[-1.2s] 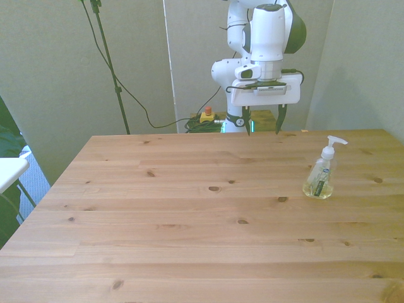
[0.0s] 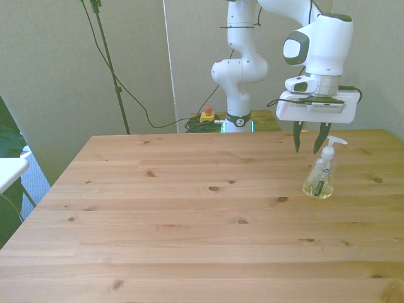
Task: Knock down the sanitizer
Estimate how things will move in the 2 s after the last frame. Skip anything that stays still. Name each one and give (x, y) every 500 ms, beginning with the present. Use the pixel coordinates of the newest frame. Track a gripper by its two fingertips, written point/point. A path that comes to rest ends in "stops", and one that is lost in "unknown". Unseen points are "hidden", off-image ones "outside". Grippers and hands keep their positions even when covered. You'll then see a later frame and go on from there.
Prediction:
clear sanitizer pump bottle: (321, 173) (321, 173) (319, 194) (315, 223) (315, 225)
robot gripper: (297, 153)/(314, 153) (314, 164)/(322, 164) (320, 174)/(324, 175) (318, 184)/(321, 184) (314, 191)/(317, 191)

